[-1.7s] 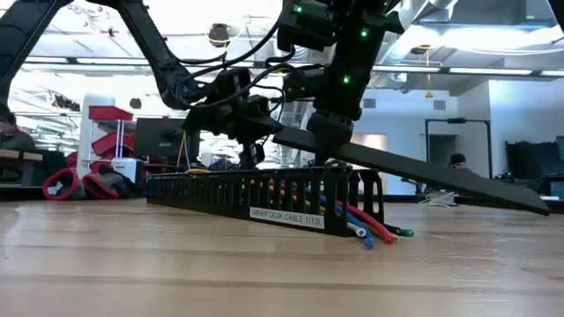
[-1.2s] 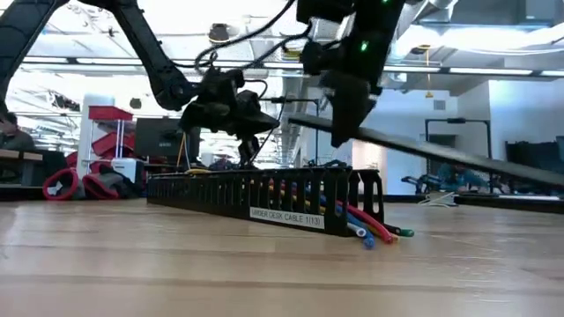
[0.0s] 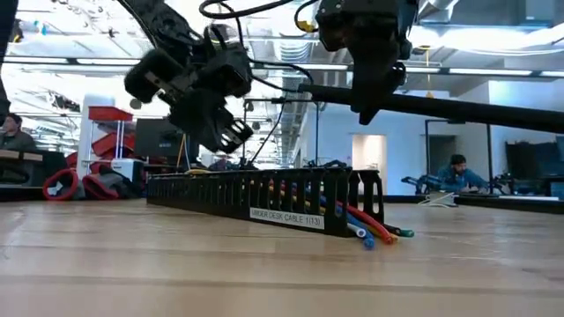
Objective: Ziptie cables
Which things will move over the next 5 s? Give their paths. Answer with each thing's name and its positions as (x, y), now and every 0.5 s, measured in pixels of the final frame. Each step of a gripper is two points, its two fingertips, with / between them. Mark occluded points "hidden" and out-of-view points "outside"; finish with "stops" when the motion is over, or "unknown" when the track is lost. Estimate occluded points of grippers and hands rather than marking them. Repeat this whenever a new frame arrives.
black slotted cable duct with colored wires: (271, 197) (256, 195) (257, 193) stops
long black duct cover: (438, 108) (439, 105) (439, 104) (440, 108) (444, 141) (445, 171) (444, 186) (441, 183) (440, 184) (443, 184) (444, 175)
left gripper: (220, 151)/(211, 150) (225, 178)/(215, 179) (238, 159)/(231, 161) (247, 138)/(243, 140) (258, 137)/(254, 140) (263, 137)/(259, 140) (264, 138)/(259, 141) stops
right gripper: (364, 125)/(354, 112) (370, 124)/(361, 111) (372, 126)/(363, 112) (373, 135)/(365, 119) (368, 158)/(382, 164) (362, 179)/(383, 193) (362, 192)/(381, 206) (357, 191)/(378, 204) (357, 193)/(379, 205) (367, 196)/(388, 205) (370, 189)/(389, 198)

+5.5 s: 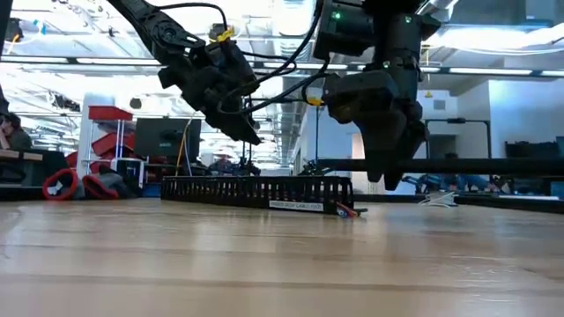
black slotted cable duct with colored wires: (262, 193) (265, 193) (267, 193) (270, 193) (272, 193) (271, 193) (269, 193) (270, 193) (272, 193) stops
long black duct cover: (445, 166) (443, 165) (442, 164) (441, 163) (444, 166) (441, 177) (437, 187) (436, 183) (437, 184) (441, 189) (441, 190)
left gripper: (261, 142)/(256, 145) (246, 157)/(240, 160) (231, 173)/(224, 175) (220, 185)/(213, 186) (224, 183)/(218, 185) (228, 181)/(222, 182) stops
right gripper: (373, 182)/(390, 190) (367, 179)/(385, 188) (362, 177)/(380, 186) (357, 175)/(376, 186) (355, 179)/(381, 192) (347, 189)/(378, 201) (340, 195)/(372, 208) (337, 191)/(369, 206) (342, 191)/(373, 206) (360, 199)/(388, 209) (364, 200)/(389, 208)

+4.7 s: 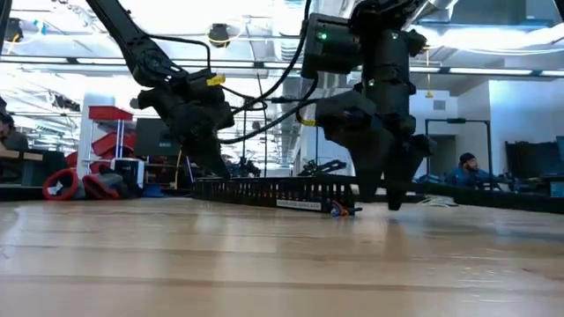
long black duct cover: (442, 191) (440, 189) (438, 189) (436, 190) (434, 189) (431, 189) stops
right gripper: (367, 202)/(394, 210) (362, 199)/(386, 207) (358, 199)/(381, 205) (356, 199)/(379, 206) (350, 196)/(373, 203) (344, 194)/(368, 200) stops

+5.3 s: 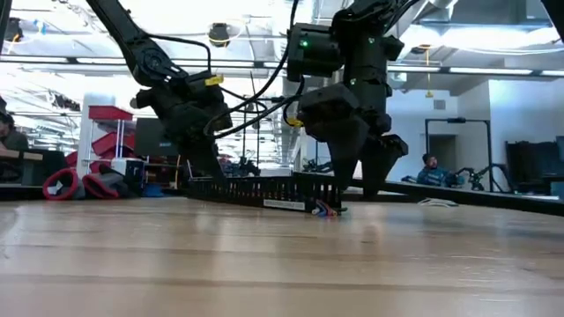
long black duct cover: (428, 191) (428, 191) (428, 191) (428, 192) (428, 192) (431, 187) (432, 182) (433, 187) (435, 190) (435, 184) (434, 181)
right gripper: (342, 192)/(368, 199) (336, 187)/(366, 197) (353, 167)/(376, 173) (346, 182)/(372, 182) (345, 192)/(369, 190) (349, 187)/(374, 188) (345, 182)/(373, 185) (351, 187)/(379, 192) (358, 191)/(386, 196) (353, 186)/(380, 193) (344, 180)/(371, 190)

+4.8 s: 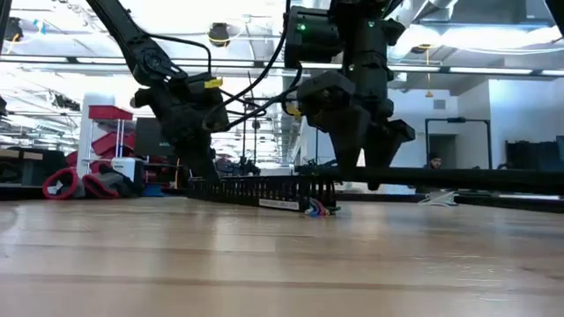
long black duct cover: (435, 178) (433, 184) (431, 184) (428, 184) (426, 190) (423, 194) (419, 186) (421, 184) (428, 195) stops
right gripper: (345, 180)/(373, 190) (339, 180)/(367, 189) (336, 179)/(363, 189) (329, 177)/(356, 188) (323, 178)/(352, 186) (310, 172)/(340, 179) (292, 166)/(319, 172) (290, 175)/(313, 176) (301, 155)/(323, 156) (323, 151)/(341, 152) (351, 170)/(364, 168)

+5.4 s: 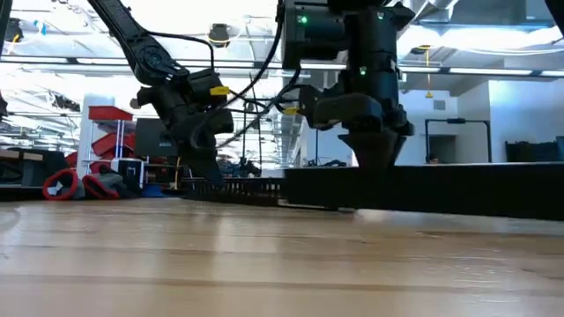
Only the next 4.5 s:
long black duct cover: (429, 188) (424, 138) (422, 113) (420, 113) (419, 110) (419, 105) (420, 129) (420, 132) (422, 122) (425, 114)
left gripper: (225, 186)/(219, 188) (232, 168)/(217, 176) (253, 117)/(231, 134) (270, 86)/(264, 105) (277, 77)/(283, 92) (281, 66)/(275, 79) (281, 90)/(275, 99) (286, 93)/(280, 101) (298, 91)/(292, 100) (309, 106)/(305, 114)
right gripper: (374, 186)/(382, 181) (362, 139)/(372, 134) (361, 111)/(371, 106) (358, 106)/(369, 101) (353, 101)/(365, 97) (353, 97)/(365, 93) (345, 81)/(361, 75) (324, 95)/(333, 88) (335, 98)/(337, 93) (324, 95)/(345, 100)

